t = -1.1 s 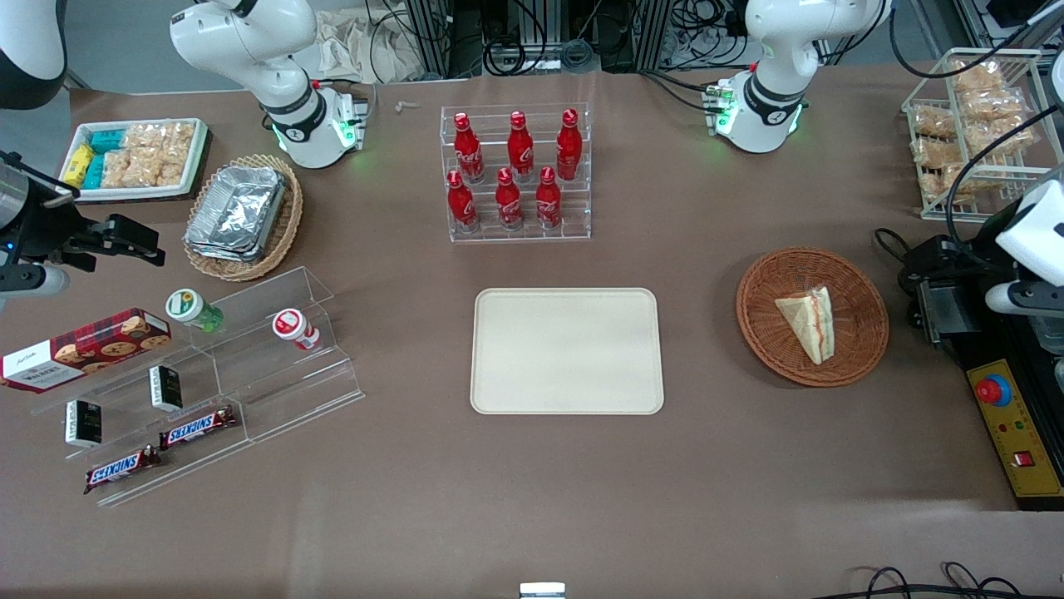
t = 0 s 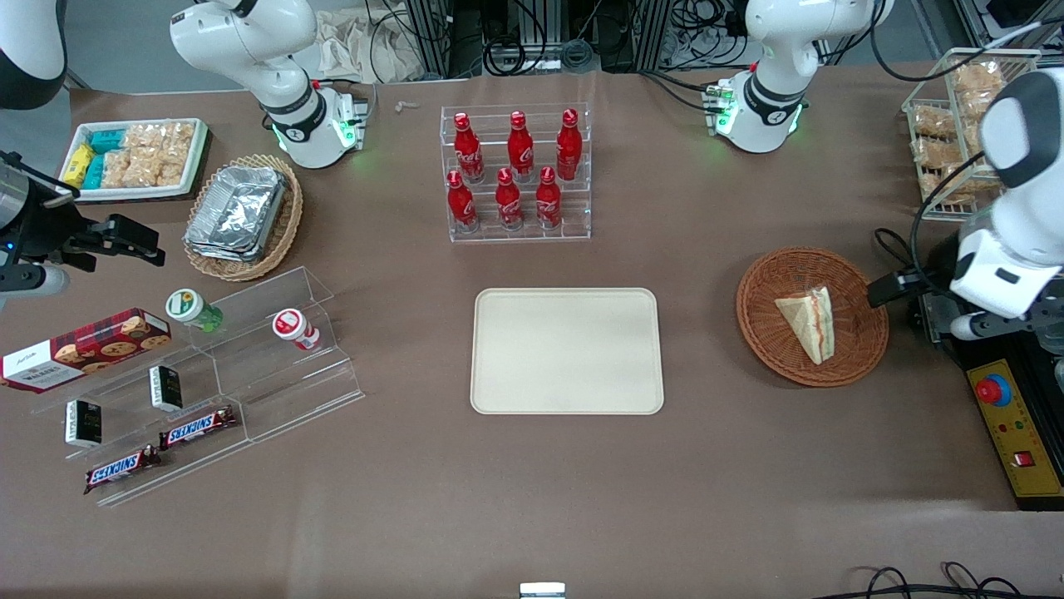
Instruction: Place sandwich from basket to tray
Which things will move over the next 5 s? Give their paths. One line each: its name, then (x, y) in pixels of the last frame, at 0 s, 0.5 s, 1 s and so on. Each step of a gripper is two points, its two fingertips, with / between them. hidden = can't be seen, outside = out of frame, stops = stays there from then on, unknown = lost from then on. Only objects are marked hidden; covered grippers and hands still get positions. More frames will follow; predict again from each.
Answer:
wrapped triangular sandwich: (810, 321) (810, 321) (810, 321) (810, 321) (810, 321) (820, 321) (854, 309) (898, 303) (897, 310) (866, 311) (794, 316)
gripper: (873, 303)/(929, 291) (832, 307)/(873, 284) (813, 308)/(851, 287) (799, 311)/(835, 291) (791, 314)/(820, 297) (803, 314)/(816, 307) (847, 293)/(857, 287) (885, 284)/(895, 279) (886, 292)/(897, 286) (857, 292)/(869, 288) (786, 292)/(798, 290)

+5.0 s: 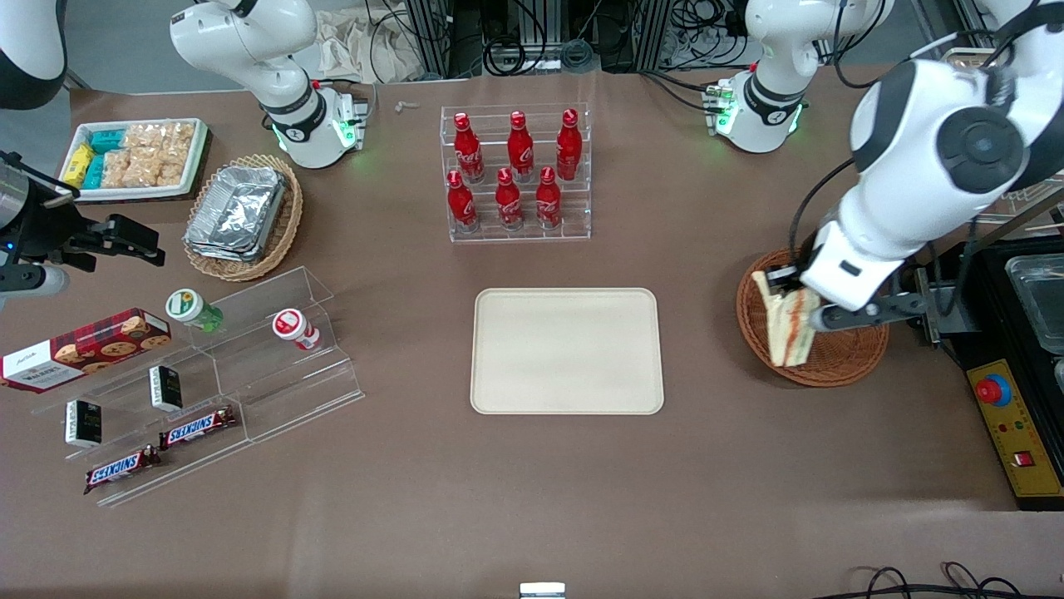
wrapped triangular sandwich: (788, 316) (701, 345) (663, 359) (641, 368) stops
gripper: (780, 294)/(793, 292) (692, 321)/(704, 321) (649, 333)/(659, 333) (634, 348)/(644, 348) (625, 353)/(645, 352) (612, 357)/(657, 353) (670, 365)/(725, 351) (815, 364)/(873, 348) (821, 344)/(884, 339) (831, 312)/(895, 314) (885, 280)/(951, 281)

